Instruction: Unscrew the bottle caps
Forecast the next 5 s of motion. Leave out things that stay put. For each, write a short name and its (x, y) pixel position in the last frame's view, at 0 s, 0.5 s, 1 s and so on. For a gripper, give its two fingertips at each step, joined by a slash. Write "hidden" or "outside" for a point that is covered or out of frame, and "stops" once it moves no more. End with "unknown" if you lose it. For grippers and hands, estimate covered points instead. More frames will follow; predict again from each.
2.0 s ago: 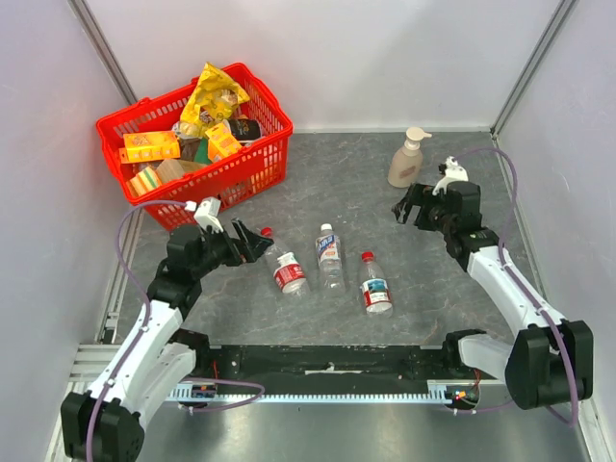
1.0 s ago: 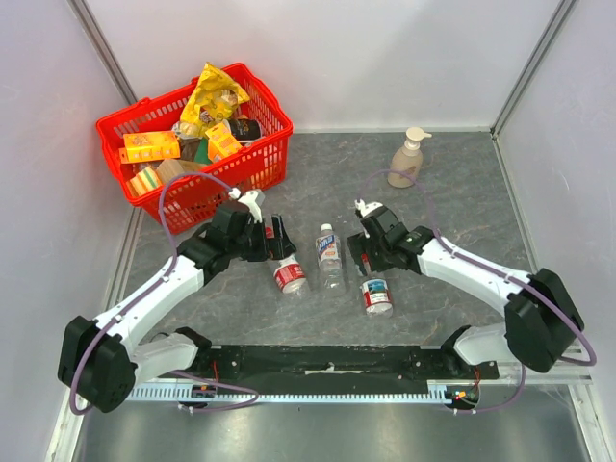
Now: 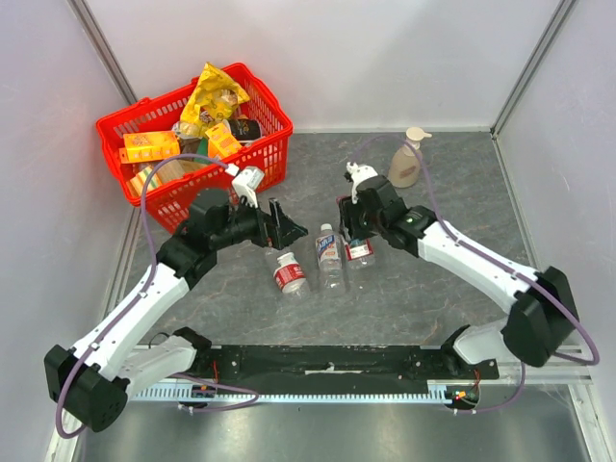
clear bottle with red, white and teal label: (355, 235) (348, 206) (341, 202) (340, 199) (306, 191) (281, 224) (277, 231) (275, 235) (277, 236) (281, 240) (285, 244)
red bottle cap: (345, 201) (355, 165) (353, 161) (350, 160) (317, 152) (294, 188) (291, 196) (291, 200) (293, 202) (298, 207) (303, 212)
robot's left gripper: (284, 224)/(306, 231) (321, 217)/(333, 230) (350, 226)/(357, 241) (350, 225)/(356, 235) (305, 214)/(321, 225) (267, 243)/(286, 255) (262, 252)/(280, 263) stops
robot's right gripper: (342, 229)/(357, 224) (337, 193)/(351, 192) (332, 190)/(343, 189) (326, 193)/(347, 190) (326, 184)/(350, 176) (313, 197)/(333, 187) (300, 202)/(316, 198) (290, 200)/(300, 200) (287, 199)/(295, 200) (288, 195)/(292, 196) (292, 202)/(296, 202)

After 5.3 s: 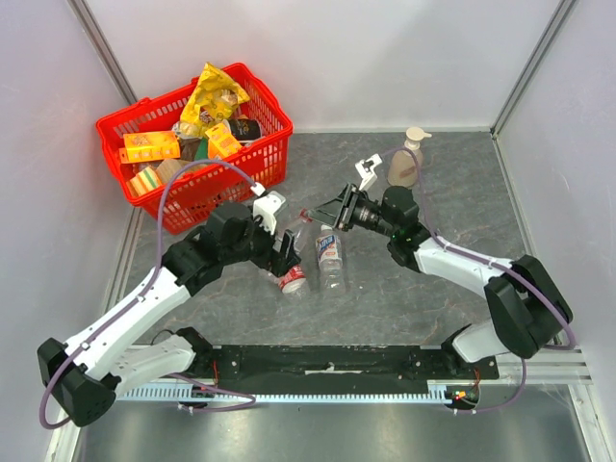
clear bottle with red, white and teal label: (288, 246) (295, 238) (299, 233) (303, 241) (303, 246) (293, 239) (282, 231) (275, 232) stops
red bottle cap: (306, 215) (314, 205) (318, 201) (325, 208) (327, 214) (316, 207) (304, 201) (298, 204) stops
robot's left gripper: (276, 242)/(300, 259) (288, 244)/(304, 255) (292, 248)/(303, 257) (301, 256)/(308, 267) (312, 268)/(314, 281) (303, 258)/(309, 271) (272, 241)/(284, 252) (262, 244)/(275, 254) stops
robot's right gripper: (306, 213)/(310, 213) (319, 200)/(322, 201) (319, 202)/(322, 202) (323, 208)/(323, 203) (332, 222)/(329, 212) (338, 222)/(337, 193) (322, 191)/(338, 182) (302, 204)/(316, 202) (293, 204)/(302, 204) stops

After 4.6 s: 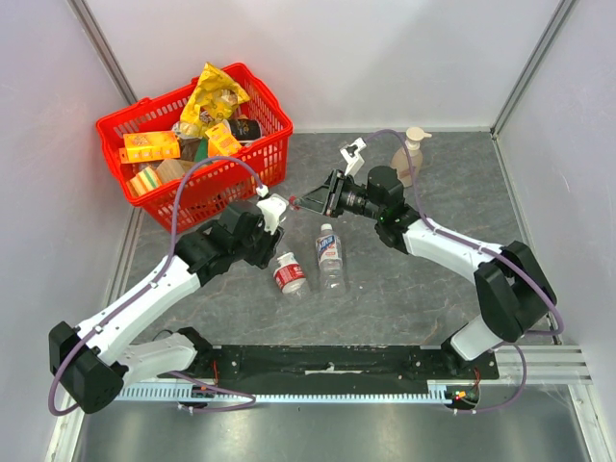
clear bottle with red, white and teal label: (274, 232) (277, 236) (294, 251) (298, 257) (297, 254) (291, 246) (282, 240) stops
red bottle cap: (295, 202) (296, 205) (309, 217) (313, 223) (310, 219) (306, 213) (300, 208) stops
robot's left gripper: (260, 244)/(274, 253) (269, 250)/(282, 260) (296, 268)/(302, 281) (301, 275)/(303, 289) (297, 268)/(301, 281) (285, 256)/(294, 267) (274, 252)/(284, 262) (273, 252)/(284, 262) (273, 253)/(284, 263) (273, 254)/(284, 263) (279, 258)/(288, 268)
robot's right gripper: (295, 202)/(299, 203) (299, 207)/(301, 205) (311, 219)/(310, 213) (317, 229)/(314, 219) (326, 229)/(318, 200) (311, 194)/(324, 182) (300, 206)/(313, 200) (295, 205)/(303, 202) (295, 207)/(301, 205) (296, 210)/(300, 208) (297, 212)/(299, 209)

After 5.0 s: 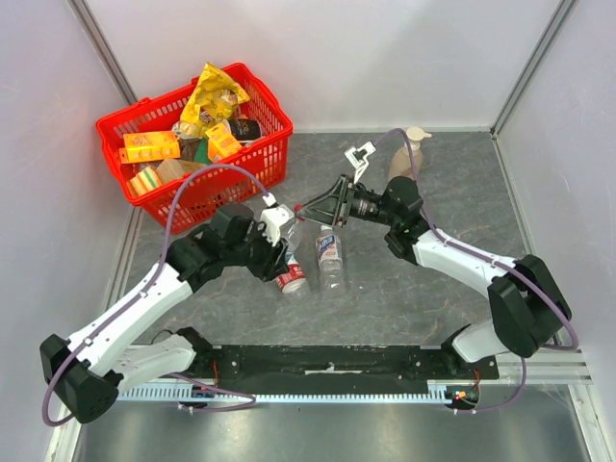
clear bottle with red, white and teal label: (284, 244) (297, 260) (304, 267) (303, 269) (302, 273) (303, 267) (299, 261) (296, 255) stops
red bottle cap: (300, 212) (314, 226) (327, 232) (329, 232) (331, 216) (335, 180) hidden hidden (367, 229) stops
robot's left gripper: (280, 259)/(289, 269) (299, 279)/(302, 291) (309, 291)/(305, 304) (307, 295)/(303, 307) (304, 299)/(300, 312) (301, 289)/(302, 302) (297, 272)/(302, 285) (296, 271)/(300, 285) stops
robot's right gripper: (297, 213)/(299, 210) (312, 231)/(309, 222) (325, 240)/(320, 227) (326, 239)/(322, 226) (327, 219)/(324, 207) (334, 184)/(341, 180) (352, 204)/(360, 202) (363, 220)/(372, 219) (367, 225)/(382, 225) (361, 220)/(388, 222) (357, 201)/(384, 199)

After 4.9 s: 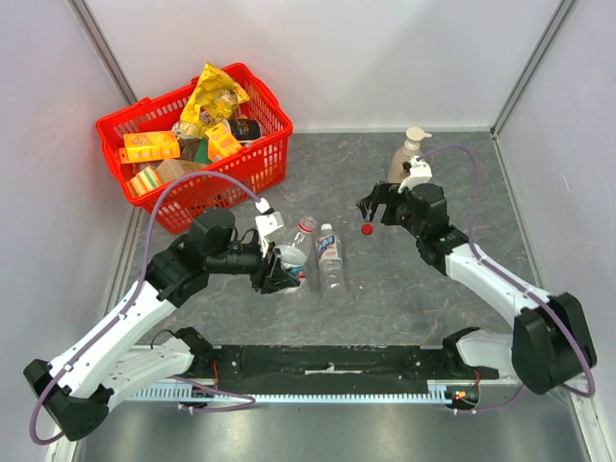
clear bottle with red, white and teal label: (295, 253) (295, 253) (295, 254) (295, 254) (295, 255) (292, 257) (302, 245) (326, 231) (354, 211) (373, 214) (392, 218)
robot's left gripper: (295, 269)/(300, 282) (294, 268)/(299, 281) (296, 270)/(301, 283) (297, 272)/(301, 285) (296, 269)/(302, 289) (288, 257)/(301, 282) (273, 244)/(294, 266) (267, 241)/(289, 262) (266, 244)/(289, 264) stops
robot's right gripper: (359, 202)/(387, 202) (339, 208)/(351, 194) (315, 239)/(306, 223) (301, 237)/(294, 225) (298, 232)/(294, 224) (293, 231)/(294, 222) (310, 224)/(315, 216) (330, 211)/(338, 204) (358, 191)/(369, 186) (398, 183)/(409, 181) (396, 198)/(407, 197)

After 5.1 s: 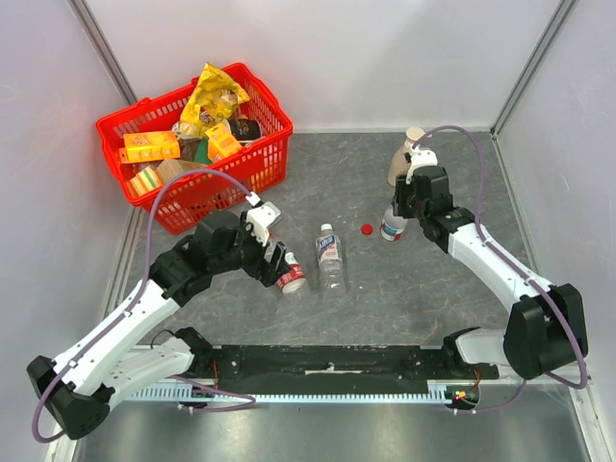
clear bottle with white cap: (330, 260) (330, 260) (330, 260) (330, 260) (330, 260) (330, 259) (332, 258) (333, 256) (324, 236) (298, 230) (279, 242)
robot's left gripper: (268, 247)/(290, 267) (269, 247)/(290, 267) (269, 248)/(291, 268) (274, 247)/(296, 265) (289, 246)/(313, 257) (318, 251)/(344, 260) (319, 261)/(344, 271) (322, 264)/(340, 272) (317, 244)/(335, 253) (281, 229)/(299, 242) (260, 250)/(278, 263)
robot's right gripper: (396, 201)/(407, 200) (395, 201)/(410, 200) (386, 198)/(417, 196) (387, 192)/(419, 190) (391, 184)/(424, 183) (393, 185)/(426, 183) (394, 186)/(427, 184) (394, 187)/(427, 185) (389, 187)/(421, 184) (368, 184)/(394, 177) (318, 201)/(332, 189)

